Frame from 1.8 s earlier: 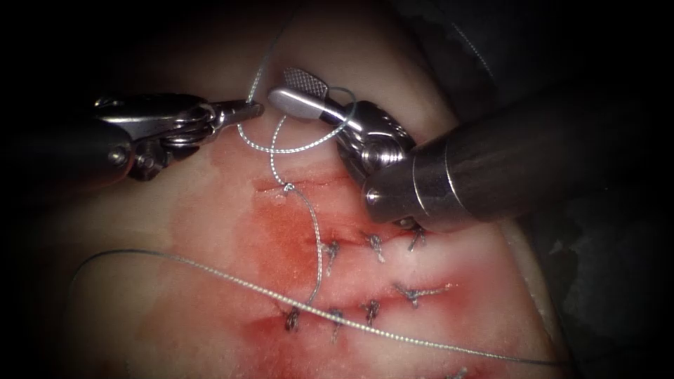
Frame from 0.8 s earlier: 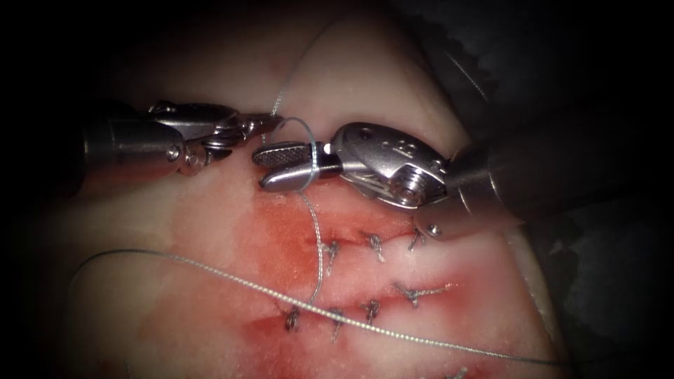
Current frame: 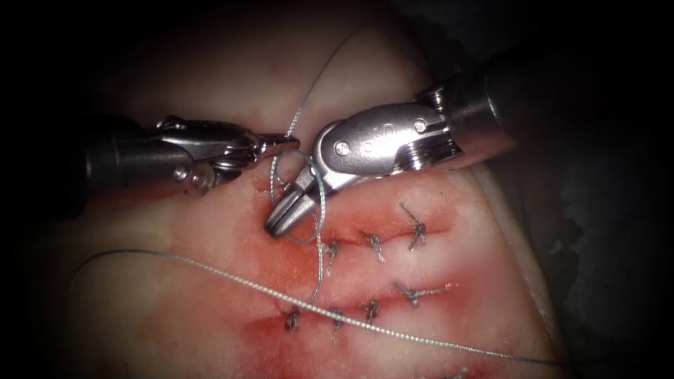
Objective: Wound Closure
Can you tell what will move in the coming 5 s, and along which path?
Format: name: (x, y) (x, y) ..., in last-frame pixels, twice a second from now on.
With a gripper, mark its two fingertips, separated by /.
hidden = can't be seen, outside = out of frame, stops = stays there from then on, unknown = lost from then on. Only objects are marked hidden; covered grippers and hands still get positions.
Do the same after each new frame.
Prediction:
grey braided suture thread: (297, 196) (298, 200) (300, 204) (301, 207) (302, 208) (295, 206) (298, 198) (304, 193) (318, 199) (305, 196) (295, 193)
short grey suture tail: (320, 258) (320, 258) (320, 258) (320, 258) (323, 258) (316, 218) (306, 182) (298, 148) (297, 126) (293, 117) (295, 120)
left gripper: (299, 140)/(299, 145) (307, 148)/(307, 153) (314, 156)/(314, 161) (320, 162)/(320, 167) (319, 163)/(319, 168) (301, 171)/(301, 176) (263, 235)/(261, 241) (226, 306)/(223, 311) (202, 378)/(198, 378) outside outside
right gripper: (268, 227)/(275, 236) (281, 245)/(291, 255) (295, 263)/(307, 274) (307, 281)/(320, 292) (304, 287)/(335, 308) (291, 252)/(296, 259) (292, 190)/(295, 198) (291, 136)/(291, 143) (282, 112)/(281, 119) (280, 96)/(279, 104) (285, 99)/(283, 106)

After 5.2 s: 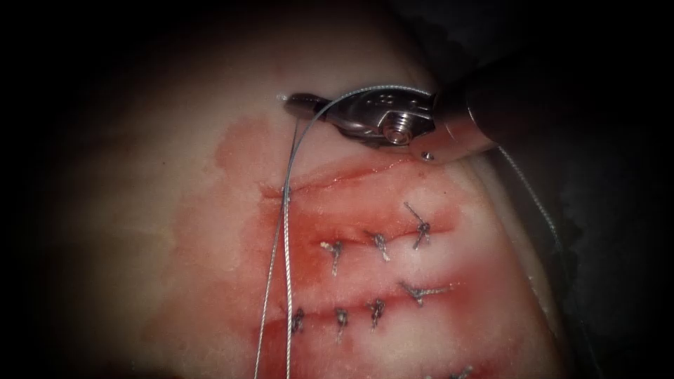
grey braided suture thread: (292, 192) (281, 180) (270, 168) (278, 152) (293, 136) (286, 132) (280, 129) (275, 128) (276, 123) (268, 121) (263, 119)
short grey suture tail: (296, 121) (288, 120) (280, 118) (276, 118) (275, 118) (275, 118) (275, 118) (275, 118) (273, 118) (268, 119) (264, 120)
left gripper: outside outside (281, 159)/(281, 166) (302, 95)/(303, 102) (318, 22)/(320, 27) (259, 78)/(261, 83) (242, 129)/(244, 135) (233, 131)/(235, 138) (264, 170)/(266, 176) (257, 158)/(258, 164) (245, 142)/(246, 147)
right gripper: (286, 100)/(284, 106) (294, 87)/(280, 111) (301, 75)/(275, 115) (267, 102)/(243, 153) (219, 141)/(206, 191) (227, 124)/(222, 142) (242, 91)/(221, 128) (274, 75)/(237, 105) (280, 71)/(232, 95) (260, 78)/(222, 94) (256, 84)/(234, 99)

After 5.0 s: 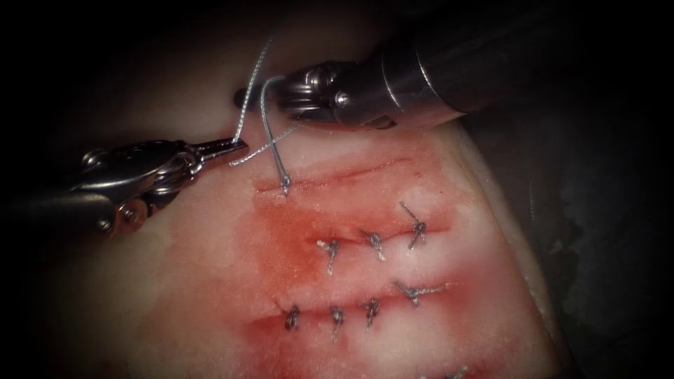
grey braided suture thread: (263, 119) (263, 120) (263, 122) (263, 120) (267, 118) (286, 140) (292, 152) (289, 151) (283, 151) (276, 151) (274, 153)
short grey suture tail: (264, 120) (267, 122) (272, 123) (278, 127) (274, 160) (274, 217) (274, 250) (271, 247) (269, 249) (266, 252) (267, 257)
left gripper: (245, 142)/(246, 147) (246, 142)/(247, 148) (246, 141)/(247, 147) (244, 117)/(245, 123) (267, 55)/(269, 59) (310, 12)/(312, 17) outside outside outside outside outside
right gripper: (256, 84)/(234, 99) (252, 99)/(240, 109) (257, 108)/(252, 115) (275, 115)/(273, 123) (271, 165)/(270, 171) (273, 225)/(271, 232) (269, 256)/(267, 263) (268, 251)/(266, 259) (266, 255)/(264, 262) (263, 259)/(261, 266) (264, 264)/(262, 271)

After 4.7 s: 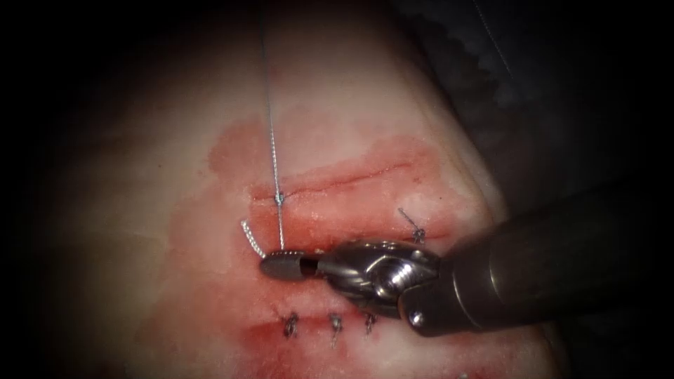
grey braided suture thread: (274, 151) (274, 155) (274, 159) (265, 150) (266, 143) (280, 142) (292, 142) (291, 142) (302, 132) (332, 105) (361, 79)
short grey suture tail: (265, 253) (268, 260) (270, 268) (266, 246) (264, 235) stops
right gripper: (262, 260)/(260, 267) (265, 267)/(262, 274) (268, 273)/(265, 281) (309, 231)/(292, 262) (327, 179)/(300, 214) (307, 149)/(275, 178) (282, 135)/(247, 161) (269, 125)/(232, 150) (265, 124)/(229, 150) (272, 126)/(239, 153) (279, 128)/(249, 156)

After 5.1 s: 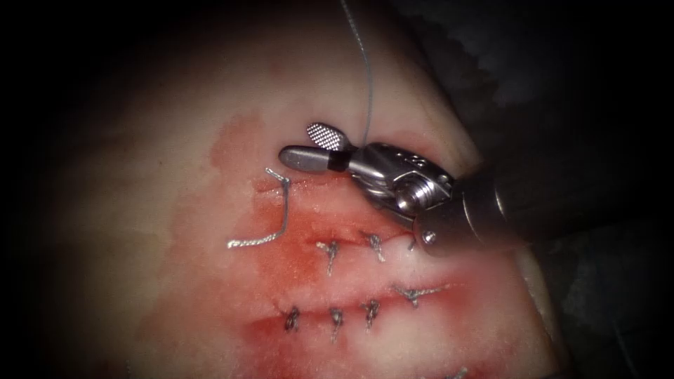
grey braided suture thread: (370, 79) (332, 68) (88, 111) (118, 158) (216, 29) stops
short grey suture tail: (266, 238) (266, 238) (266, 238) (266, 238) (266, 238) (266, 238) (266, 238) (269, 233) (269, 159) (283, 123) (283, 114)
left gripper: outside outside outside (126, 41)/(126, 46) (177, 79)/(177, 84) (173, 53)/(160, 89) (230, 196)/(242, 260) (247, 243)/(248, 261) (252, 176)/(249, 183) (267, 122)/(264, 128) (272, 105)/(269, 111)
right gripper: (309, 127)/(279, 156) (385, 94)/(360, 118) (385, 97)/(359, 122) (433, 61)/(406, 80) (427, 61)/(397, 80) (428, 61)/(399, 81) (425, 65)/(397, 83) (419, 68)/(389, 88) (370, 99)/(340, 137) (324, 129)/(296, 177) (288, 140)/(260, 189)

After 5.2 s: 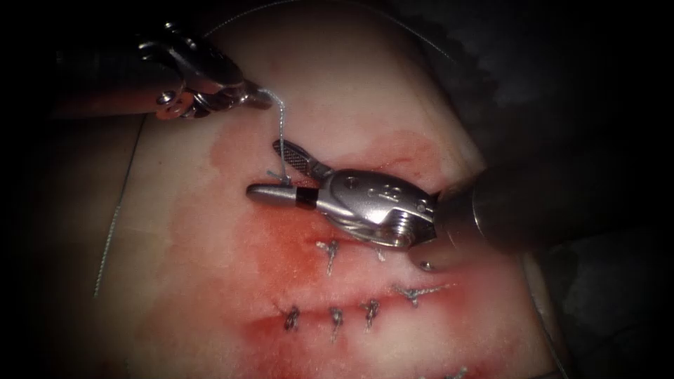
short grey suture tail: (281, 113) (285, 114) (289, 112) (296, 98) (195, 92) (82, 100) (45, 125) (58, 178) hidden (44, 151) (81, 171)
left gripper: (273, 101)/(270, 106) (275, 105)/(272, 111) (278, 110)/(274, 115) (280, 111)/(276, 117) (183, 109)/(180, 115) (82, 126)/(80, 131) (65, 186)/(63, 194) (63, 233)/(60, 241) (54, 218)/(52, 225) (48, 208)/(46, 217) (56, 183)/(53, 220)
right gripper: (274, 143)/(246, 192) (250, 134)/(220, 181) (239, 133)/(212, 174) (221, 143)/(213, 157) (327, 77)/(305, 98) (406, 30)/(369, 57) (402, 36)/(364, 64) (417, 24)/(379, 48) (415, 23)/(376, 48) stops

